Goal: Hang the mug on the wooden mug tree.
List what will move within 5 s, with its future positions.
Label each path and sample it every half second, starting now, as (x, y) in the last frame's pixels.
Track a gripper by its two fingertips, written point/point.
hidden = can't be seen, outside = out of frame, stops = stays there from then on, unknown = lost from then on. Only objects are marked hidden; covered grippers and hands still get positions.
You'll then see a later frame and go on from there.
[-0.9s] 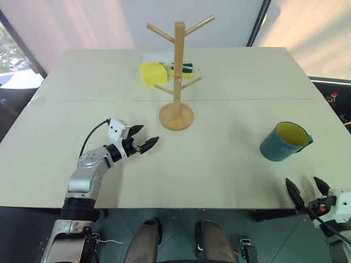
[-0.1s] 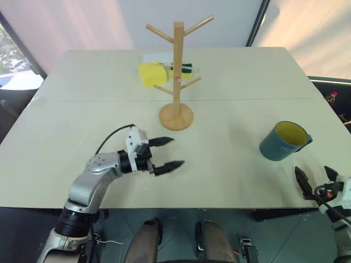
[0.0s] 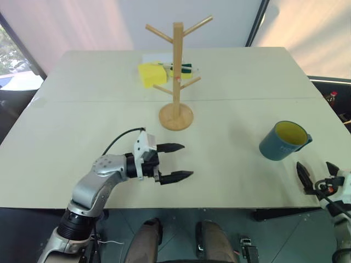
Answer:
teal mug with yellow interior: (284, 141) (283, 140) (281, 139) (258, 132) (221, 121) (186, 107) (172, 99) (171, 100) (169, 100) (168, 99) (173, 99)
left gripper: (185, 147)/(194, 172) (187, 145)/(196, 171) (187, 145)/(196, 170) (173, 135)/(183, 158) (150, 118)/(165, 138) (135, 109)/(151, 126) (131, 106)/(148, 124) (129, 103)/(146, 121) (129, 101)/(146, 119) stops
right gripper: (298, 162)/(326, 162) (294, 150)/(322, 148) (290, 142)/(313, 137) (267, 131)/(276, 125) (228, 114)/(234, 107) (191, 96)/(195, 89) (175, 87)/(179, 80) (172, 88)/(176, 80) (169, 87)/(173, 80) (168, 87)/(173, 77) (172, 87)/(178, 70)

